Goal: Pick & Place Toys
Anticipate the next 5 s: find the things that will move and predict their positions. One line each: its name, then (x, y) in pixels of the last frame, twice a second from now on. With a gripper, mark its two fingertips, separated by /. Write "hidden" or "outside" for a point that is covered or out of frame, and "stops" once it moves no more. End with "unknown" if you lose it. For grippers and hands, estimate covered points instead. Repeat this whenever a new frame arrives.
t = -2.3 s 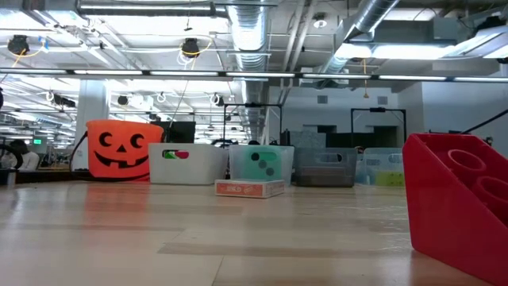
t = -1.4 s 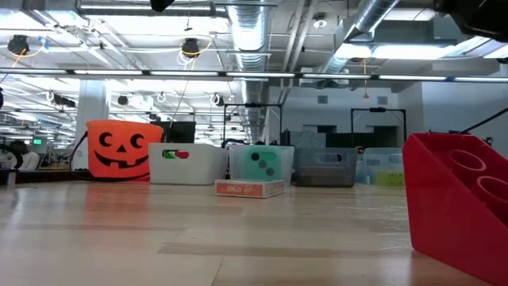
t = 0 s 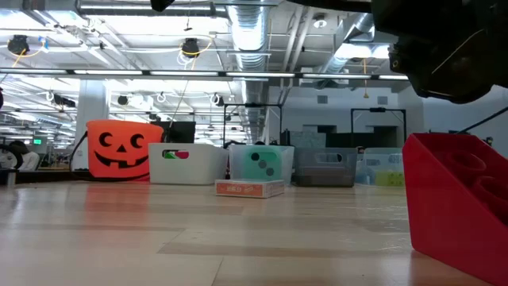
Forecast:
yellow toy block: hidden hidden hidden (372, 60) (369, 86) (368, 110) (378, 164) (384, 177) stops
robot's left gripper: outside outside outside outside (211, 14)/outside (211, 14)/outside (211, 14)/outside (212, 10)/outside (208, 22)/outside (204, 45)/outside (216, 26)/outside
robot's right gripper: outside outside (375, 34)/(391, 38) (352, 68)/(361, 67) (358, 92)/(365, 90) (361, 98)/(370, 97) (355, 98)/(372, 95) (327, 75)/(349, 78) (338, 22)/(381, 41) (375, 34)/(502, 94) (388, 88)/outside

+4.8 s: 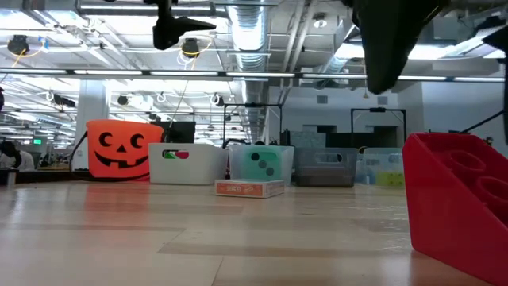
red sloped toy block: (465, 205) (465, 205) (465, 205) (464, 205) (459, 194) (442, 141) (387, 81) (390, 110) (373, 177) stops
robot's left gripper: (215, 27)/outside (216, 26)/outside (216, 27)/outside (215, 29)/outside (215, 29)/outside (215, 29)/outside (213, 21)/outside (218, 31)/outside (218, 42)/(222, 1) (219, 56)/(221, 23) (216, 77)/(214, 46)
robot's right gripper: (385, 85)/outside (396, 115)/outside (375, 158)/(489, 189) (399, 204)/outside (443, 210)/(506, 223) (417, 140)/(457, 144) (378, 88)/(394, 85) (380, 112)/(392, 109) (364, 122)/(385, 119) (310, 96)/(333, 103) (284, 41)/(312, 70)

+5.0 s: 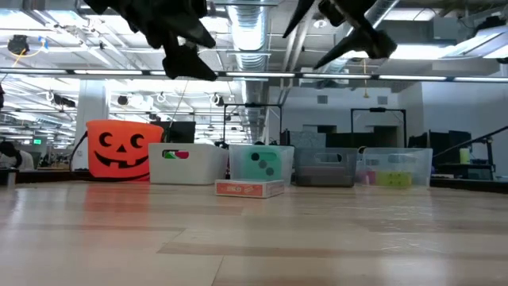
orange and white card box: (249, 188) (249, 188) (249, 188) (249, 188) (249, 188) (249, 188) (249, 188) (258, 189) (266, 189) (313, 191) (338, 192)
robot's left gripper: (216, 77)/(214, 46) (231, 84)/(249, 57) (236, 81)/(262, 30) (200, 6)/outside outside outside outside outside outside outside outside
robot's right gripper: (284, 41)/(312, 70) (292, 32)/(318, 63) (338, 34)/(316, 57) (301, 79)/(271, 84) (256, 138)/(229, 130) (206, 121)/(205, 131) (208, 122)/(220, 139) (196, 127)/(196, 127) (216, 190)/(216, 190) (267, 201)/(268, 201) (271, 167)/(272, 167)

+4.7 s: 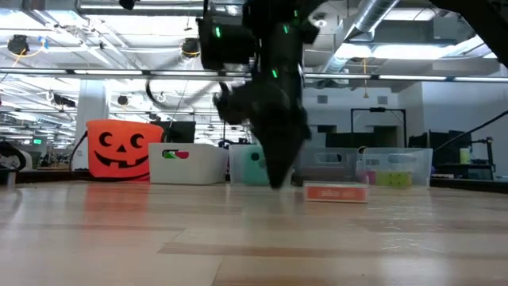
robot's right gripper: (278, 189)/(278, 189) (295, 168)/(295, 168) (265, 82)/(295, 96) (275, 168)/(367, 198) (313, 191)/(386, 201) (303, 192)/(369, 204) (295, 197)/(361, 206) (282, 192)/(357, 202) (274, 187)/(346, 199) (285, 201)/(356, 210) (289, 205)/(357, 208)

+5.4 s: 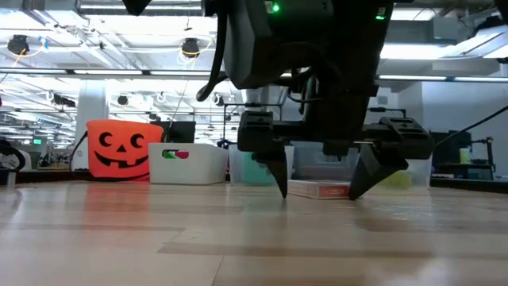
orange and white card box: (323, 190) (319, 189) (321, 189) (323, 189) (325, 189) (328, 189) (321, 189) (314, 188) (307, 169) (285, 101) (294, 123)
robot's left gripper: outside outside outside (158, 34)/outside (152, 54)/(140, 20) (148, 57)/(132, 20) (144, 55)/(125, 15) (142, 56)/(127, 13) (141, 57)/(129, 13) (142, 57)/(137, 12) (146, 55)/(132, 14)
robot's right gripper: (288, 205)/(350, 208) (304, 206)/(335, 208) (297, 203)/(352, 211) (302, 204)/(363, 207) (307, 203)/(363, 199) (301, 199)/(362, 193) (294, 209)/(352, 208) (288, 211)/(343, 209) (293, 166)/(342, 164) (261, 100)/(298, 100) (281, 126)/(308, 119)

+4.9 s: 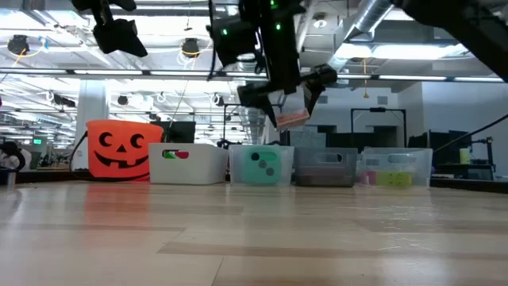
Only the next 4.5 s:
orange and white card box: (292, 119) (302, 139) (311, 159) (319, 175) stops
robot's left gripper: (145, 56)/(135, 12) (156, 54)/(143, 20) (164, 58)/(160, 26) (165, 57)/(159, 26) outside outside outside (145, 30)/outside (145, 23)/outside (144, 16)/outside
robot's right gripper: (276, 122)/(305, 115) (293, 134)/(316, 123) (302, 141)/(326, 128) (291, 129)/(315, 117) outside outside outside outside/(364, 35) (420, 10)/(388, 52) (433, 36)/(404, 75)

